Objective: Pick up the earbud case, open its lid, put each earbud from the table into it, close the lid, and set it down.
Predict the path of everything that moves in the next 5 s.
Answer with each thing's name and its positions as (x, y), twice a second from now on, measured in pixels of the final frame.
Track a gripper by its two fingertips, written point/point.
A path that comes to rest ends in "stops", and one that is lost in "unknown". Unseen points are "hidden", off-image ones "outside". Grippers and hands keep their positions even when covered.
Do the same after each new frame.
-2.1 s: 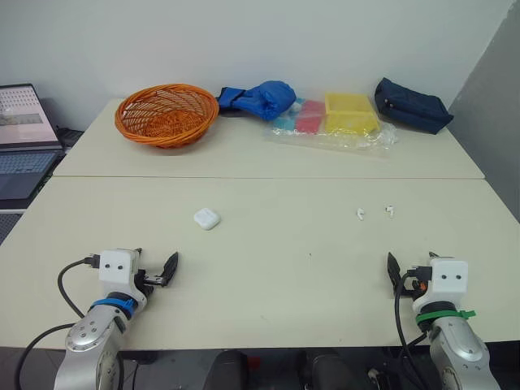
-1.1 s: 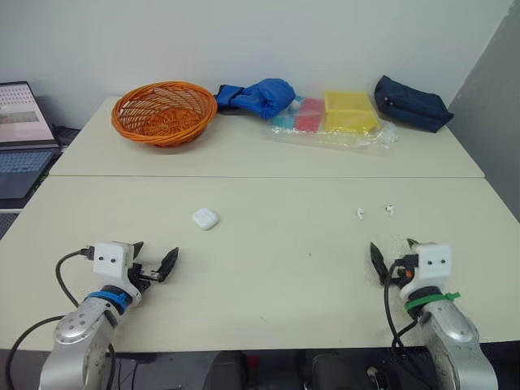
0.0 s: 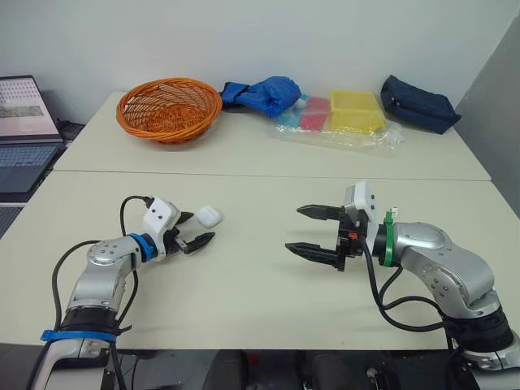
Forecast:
white earbud case: (206, 218) (208, 217) (237, 196) (262, 184) (274, 187) (279, 188) (289, 184) (290, 188) (281, 198) (275, 205) (273, 204)
left gripper: (194, 214)/(215, 232) (199, 211)/(218, 227) (232, 185)/(242, 208) (260, 168)/(264, 198) (273, 170)/(273, 201) (280, 171)/(278, 202) (271, 165)/(268, 204) (268, 169)/(263, 206) (272, 182)/(266, 208) (274, 191)/(268, 209) (272, 197)/(269, 210)
right gripper: (284, 245)/(297, 210) (287, 240)/(299, 207) (285, 232)/(298, 203) (278, 219)/(290, 196) (268, 207)/(278, 189) (265, 199)/(274, 187) (275, 192)/(284, 183) (277, 196)/(287, 186) (270, 208)/(281, 195) (265, 214)/(277, 200) (264, 213)/(275, 200)

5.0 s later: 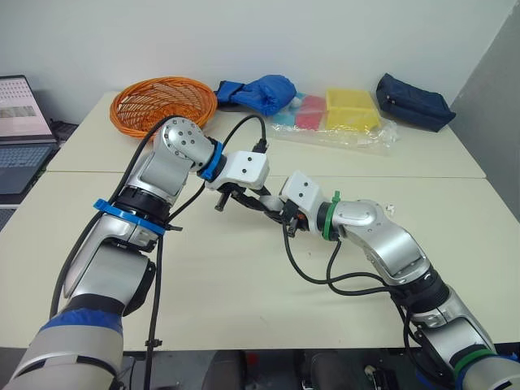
white earbud case: (273, 204) (273, 204) (275, 204) (277, 206) (282, 188) (284, 173) (283, 180) (286, 184) (286, 186) (282, 186) (272, 187)
left gripper: (272, 197)/(269, 210) (272, 197)/(269, 210) (274, 197)/(271, 210) (273, 199)/(274, 213) (277, 185)/(284, 196) (279, 173)/(290, 180) (278, 180)/(289, 188) (280, 184)/(291, 192) (280, 186)/(291, 194) (276, 186)/(287, 194) (268, 188)/(278, 195)
right gripper: (264, 213)/(275, 200) (264, 213)/(275, 200) (266, 213)/(277, 200) (279, 206)/(297, 179) (292, 198)/(309, 163) (295, 190)/(309, 154) (293, 183)/(306, 147) (291, 184)/(305, 148) (293, 189)/(305, 154) (299, 193)/(313, 162) (316, 203)/(335, 180)

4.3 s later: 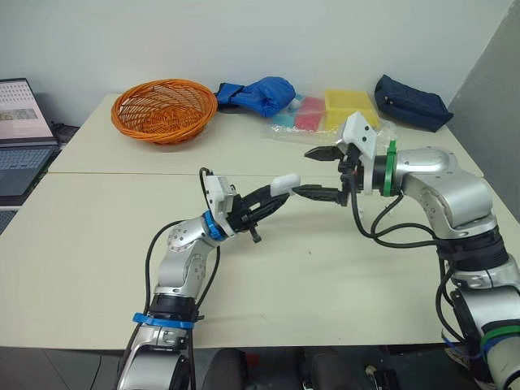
white earbud case: (285, 185) (276, 186) (267, 187) (261, 186) (260, 181) (259, 177) (260, 180) (261, 187) stops
white earbud: (361, 214) (361, 214) (361, 214) (360, 214) (360, 214) (359, 214) (395, 238) (437, 263) (444, 263) (447, 264) (448, 265)
left gripper: (279, 185)/(290, 193) (271, 187)/(282, 195) (263, 189)/(273, 196) (257, 188)/(268, 195) (256, 184)/(267, 191) (255, 180)/(267, 186) (256, 184)/(268, 190) (256, 191)/(269, 197) stops
right gripper: (292, 189)/(304, 155) (309, 199)/(326, 173) (327, 209)/(349, 191) (339, 214)/(363, 203) (344, 213)/(364, 205) (350, 212)/(364, 208) (391, 240)/(397, 234) (435, 269)/(434, 259) (443, 269)/(441, 259) (446, 273)/(445, 259) (446, 275)/(447, 258)

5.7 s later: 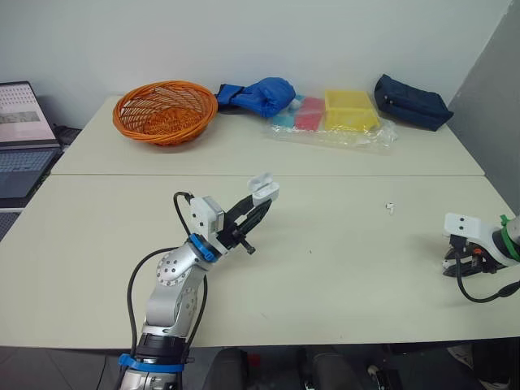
white earbud case: (264, 189) (267, 184) (269, 178) (272, 172) (274, 169) (275, 165) (275, 166) (275, 168) (274, 170) (269, 172) (269, 171)
white earbud: (446, 264) (391, 223) (336, 183) (280, 142) (276, 150) (271, 157) (271, 162) (272, 168) (271, 171) (267, 173) (266, 172)
left gripper: (258, 193)/(271, 199) (261, 188)/(274, 193) (264, 182)/(277, 188) (267, 176)/(280, 182) (269, 173)/(282, 179) (271, 170)/(284, 176) (271, 171)/(284, 177) (271, 173)/(284, 179) (269, 174)/(282, 181) (264, 176)/(277, 182) (263, 175)/(277, 181)
right gripper: (443, 273)/(444, 258) (386, 230)/(390, 217) (329, 187)/(336, 177) (272, 144)/(281, 137) (268, 150)/(277, 144) (265, 157)/(274, 150) (272, 155)/(282, 147) (282, 152)/(293, 141) (309, 161)/(323, 151) (362, 191)/(381, 185) (383, 204)/(403, 199)

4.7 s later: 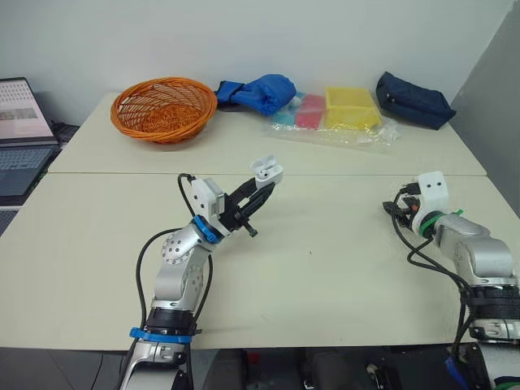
white earbud case: (267, 172) (269, 170) (271, 168) (272, 167) (271, 168) (270, 170) (270, 173) (272, 174) (269, 176) (271, 177) (278, 177)
white earbud: hidden hidden (390, 209) hidden (407, 255) (414, 258) (423, 261) (423, 262) (422, 261) (422, 260) (348, 193)
right gripper: (383, 203)/(404, 198) (383, 204)/(402, 200) (383, 204)/(401, 202) (382, 207)/(396, 205) (394, 240)/(397, 234) (407, 263)/(406, 251) (417, 267)/(416, 252) (425, 272)/(424, 257) (418, 266)/(419, 253) (418, 266)/(420, 255) (343, 197)/(348, 187)

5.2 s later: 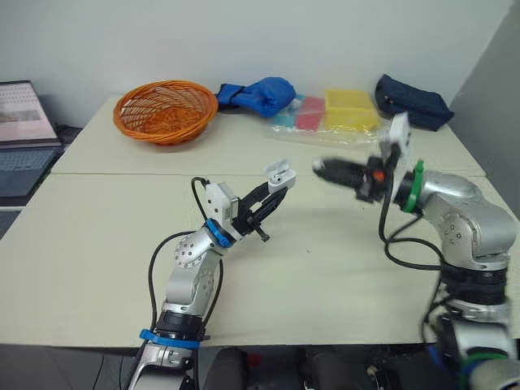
white earbud case: (280, 176) (281, 173) (281, 173) (282, 174) (281, 173) (284, 171) (290, 181) (291, 184) (292, 187) (278, 208) (275, 232)
white earbud: (318, 166) (298, 147) (292, 157) (290, 163) (288, 167) (291, 168) (297, 179) hidden hidden hidden hidden
left gripper: (275, 180)/(288, 187) (276, 177)/(289, 184) (276, 177)/(290, 183) (277, 178)/(291, 184) (277, 177)/(291, 184) (278, 175)/(292, 182) (284, 184)/(297, 193) (284, 185)/(297, 194) (285, 186)/(297, 195) (272, 209)/(281, 213) (274, 231)/(279, 234)
right gripper: (313, 169)/(319, 160) (291, 148)/(301, 141) (286, 157)/(295, 149) (284, 163)/(294, 154) (282, 167)/(297, 154) (297, 145)/(309, 135) (319, 163)/(324, 158) (302, 162)/(307, 157) (285, 162)/(289, 157) (323, 222)/(335, 184) (316, 254)/(325, 215)

